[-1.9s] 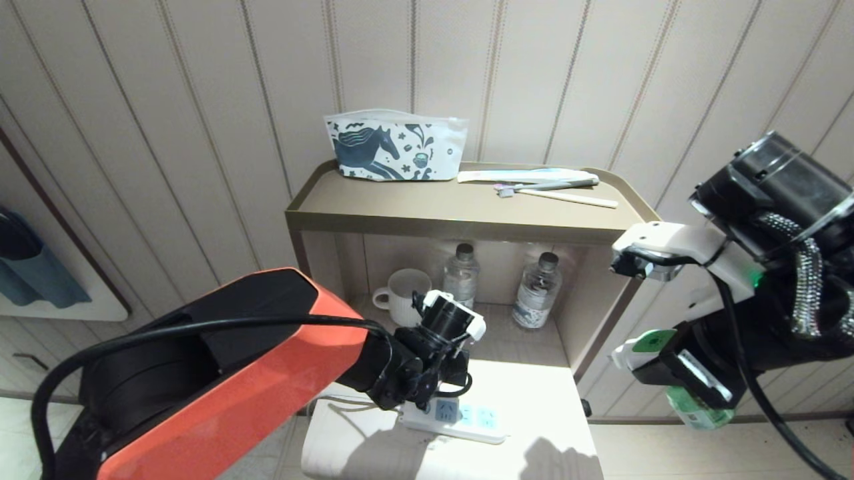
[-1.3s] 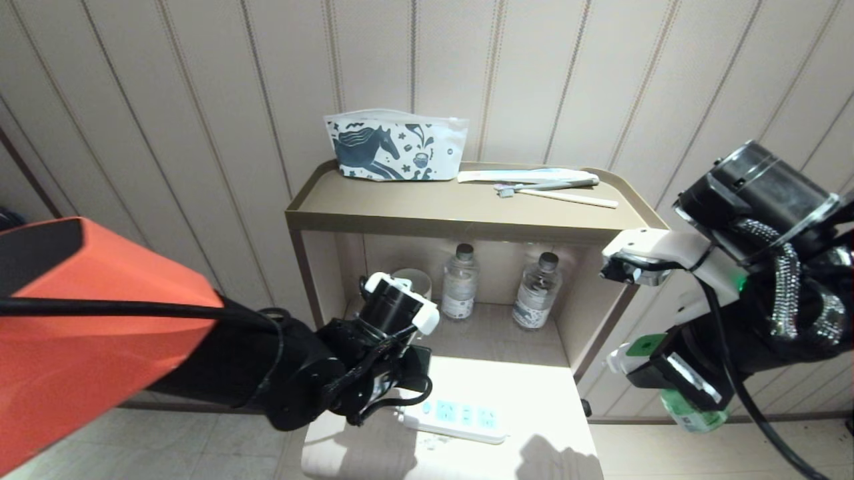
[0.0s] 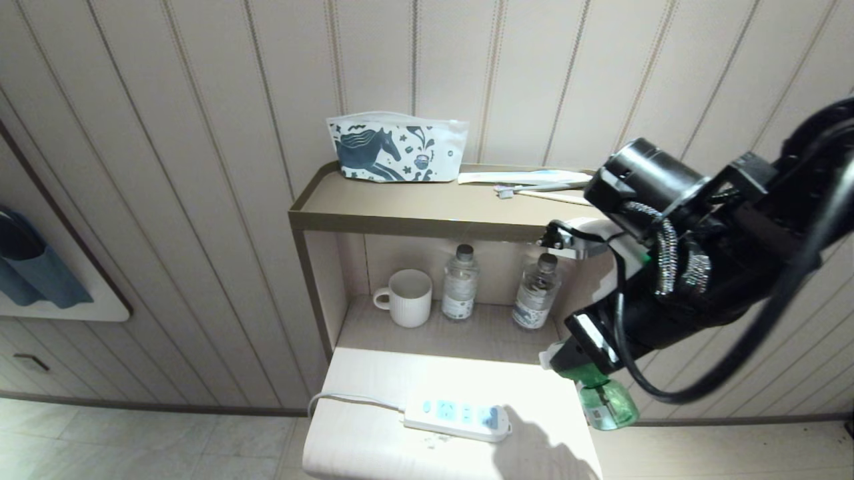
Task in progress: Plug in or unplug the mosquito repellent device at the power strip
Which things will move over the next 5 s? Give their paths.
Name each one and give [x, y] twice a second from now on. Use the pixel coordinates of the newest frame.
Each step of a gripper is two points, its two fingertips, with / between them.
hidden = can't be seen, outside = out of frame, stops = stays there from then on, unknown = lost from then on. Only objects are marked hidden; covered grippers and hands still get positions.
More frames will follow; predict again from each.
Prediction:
green mosquito repellent device: [591, 385] [573, 405] [553, 421] [530, 431] [518, 437] [515, 440] [513, 439] [509, 435] stops
robot's right gripper: [555, 369]/[586, 351] [532, 394]/[566, 380] [514, 409]/[547, 395] [494, 421]/[527, 408] [487, 428]/[519, 415] [486, 431]/[518, 418] [483, 431]/[514, 418] [481, 427]/[511, 415] [478, 423]/[508, 411] stops

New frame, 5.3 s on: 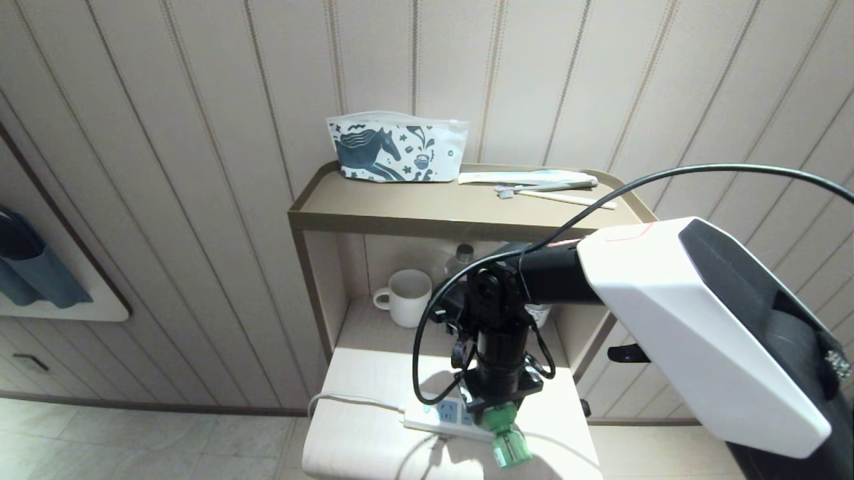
green mosquito repellent device: [504, 432] [495, 433] [494, 435] [490, 439] [488, 441] [488, 440] stops
robot's right gripper: [474, 423]/[505, 414] [465, 420]/[498, 414] [464, 421]/[497, 415] [463, 426]/[496, 420] [460, 430]/[493, 424] [459, 422]/[491, 417] [459, 418]/[491, 413] [461, 422]/[492, 417] [460, 422]/[496, 415] [451, 409]/[506, 401] [468, 388]/[517, 379]

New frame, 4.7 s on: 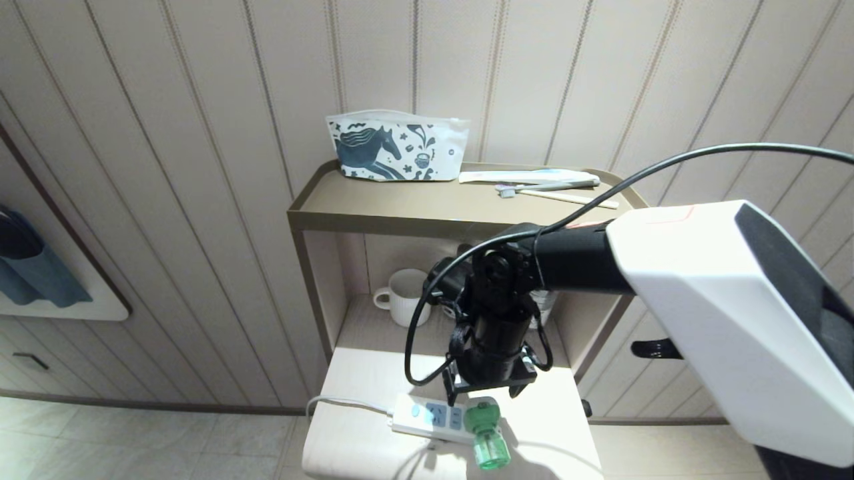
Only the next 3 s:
robot's right gripper: [449, 404]/[510, 394] [520, 394]/[551, 384] [755, 361]/[759, 361] outside outside outside outside

